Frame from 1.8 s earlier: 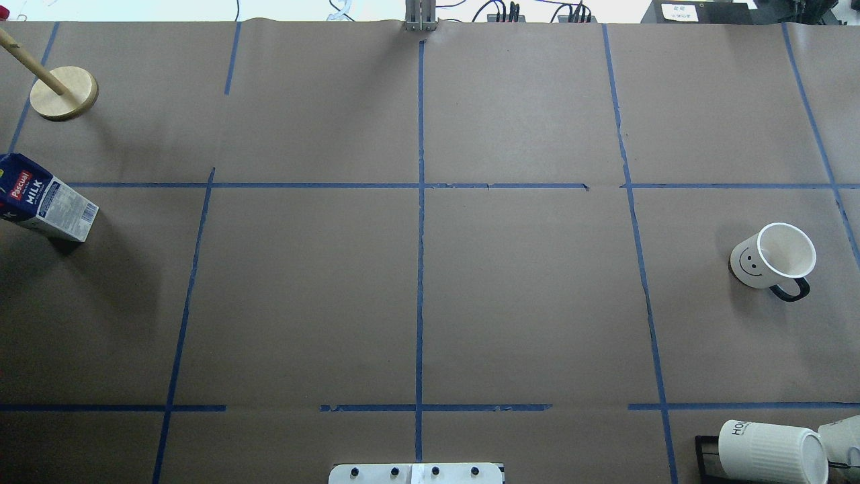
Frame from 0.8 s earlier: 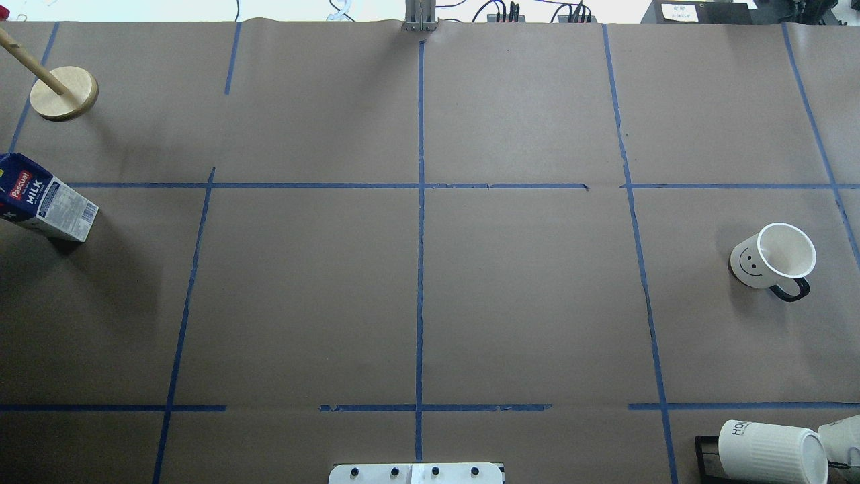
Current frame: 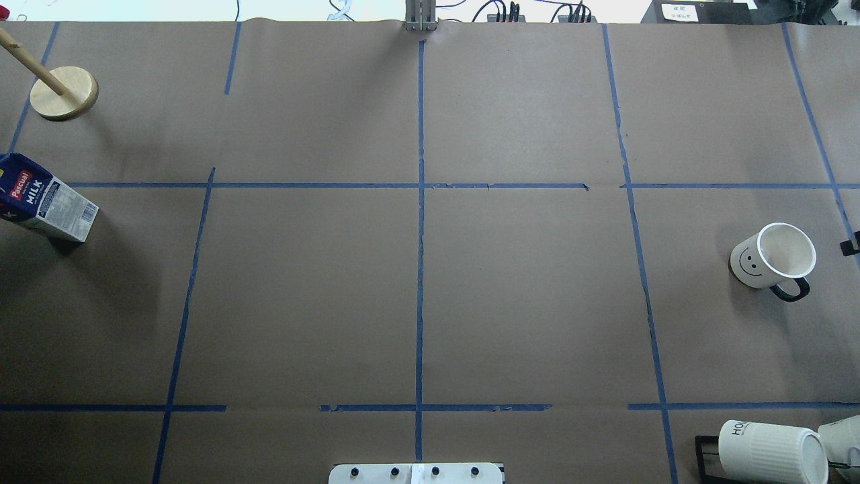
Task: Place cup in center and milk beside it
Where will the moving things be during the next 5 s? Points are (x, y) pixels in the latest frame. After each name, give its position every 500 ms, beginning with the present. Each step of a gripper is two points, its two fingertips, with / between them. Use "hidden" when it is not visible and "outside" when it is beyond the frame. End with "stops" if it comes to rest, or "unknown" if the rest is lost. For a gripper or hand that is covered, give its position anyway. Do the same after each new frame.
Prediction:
white smiley mug with black handle: (773, 258) (773, 258) (772, 258) (744, 254) (632, 220) (516, 209) (439, 204) stops
robot's left gripper: outside outside outside outside outside outside outside outside outside outside/(17, 161) outside/(27, 169)
robot's right gripper: (850, 250)/outside (789, 244)/(834, 242) (774, 251)/(808, 249) (781, 249)/(785, 248) (641, 213)/(644, 213) (482, 200)/(486, 201) (461, 202)/(464, 203) (456, 207)/(469, 209) (493, 164)/(539, 178) (567, 160)/(618, 175) (570, 163)/(621, 177)

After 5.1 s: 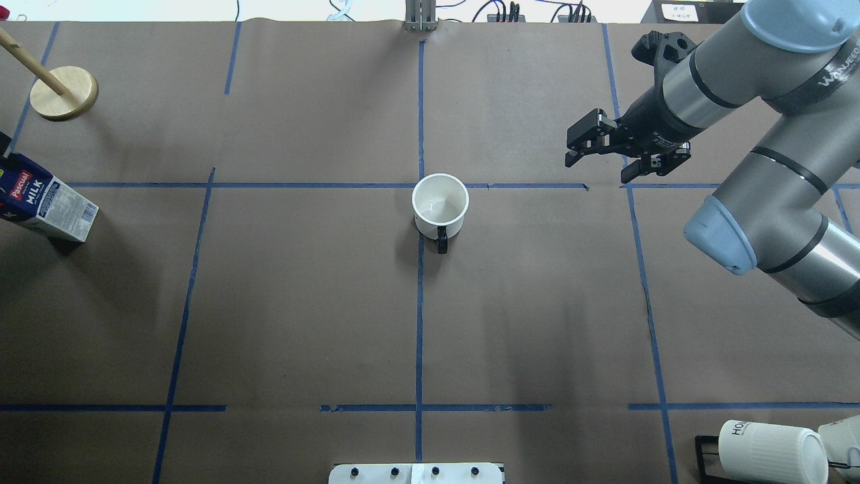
blue and white milk carton: (44, 199) (44, 199) (70, 168) (201, 177) (326, 181) (374, 192) (388, 196) stops
robot's left gripper: outside/(32, 173) outside/(47, 188) (36, 158)/(59, 160) (173, 155)/(199, 154) (318, 167)/(342, 164) (363, 178)/(386, 174) (372, 183)/(395, 180) (369, 181)/(406, 176) (320, 123)/(382, 110) (223, 112)/(287, 103) (30, 89)/(90, 98)
robot's right gripper: (570, 163)/(620, 178) (565, 169)/(616, 183) (569, 172)/(620, 187) (623, 178)/(674, 193) (643, 189)/(695, 202) (643, 190)/(695, 202) (640, 193)/(692, 205) (639, 195)/(691, 206) (638, 195)/(689, 207) (651, 181)/(703, 194) (806, 140)/(855, 151)

